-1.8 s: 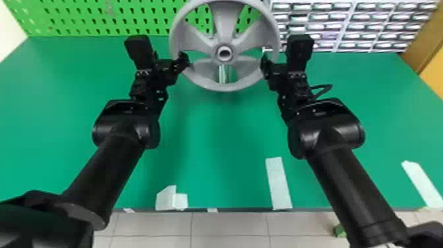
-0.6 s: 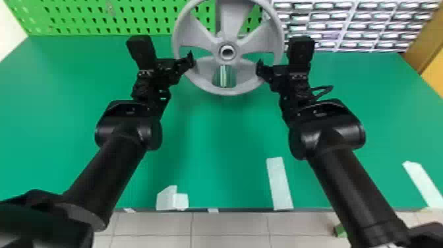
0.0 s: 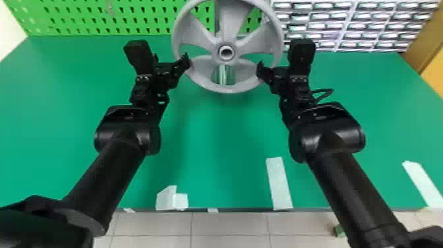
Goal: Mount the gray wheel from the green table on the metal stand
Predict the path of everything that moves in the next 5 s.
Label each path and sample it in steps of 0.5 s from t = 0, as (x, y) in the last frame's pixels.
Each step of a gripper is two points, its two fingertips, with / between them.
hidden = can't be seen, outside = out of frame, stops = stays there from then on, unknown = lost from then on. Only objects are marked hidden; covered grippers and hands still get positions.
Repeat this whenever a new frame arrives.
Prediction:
robot's left gripper: (158, 52)/(186, 50) (158, 51)/(185, 50) (157, 50)/(185, 49) (156, 48)/(185, 48) (152, 53)/(182, 52) (144, 65)/(173, 64) (136, 73)/(166, 74) (133, 83)/(162, 84) (129, 90)/(159, 92) (122, 91)/(152, 93) (112, 90)/(143, 91)
robot's right gripper: (266, 58)/(301, 58) (264, 57)/(300, 57) (263, 54)/(299, 55) (262, 53)/(300, 54) (264, 56)/(302, 58) (263, 63)/(301, 63) (262, 70)/(300, 67) (260, 80)/(297, 75) (261, 89)/(296, 83) (269, 96)/(305, 92) (279, 97)/(316, 96)

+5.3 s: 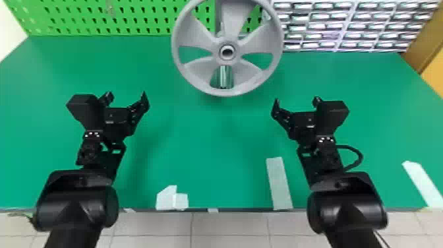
robot's left gripper: (112, 90)/(143, 90) (110, 89)/(142, 88) (111, 88)/(143, 87) (110, 86)/(142, 85) (111, 86)/(142, 85) (109, 87)/(140, 86) (109, 87)/(140, 86) (109, 87)/(140, 85) stops

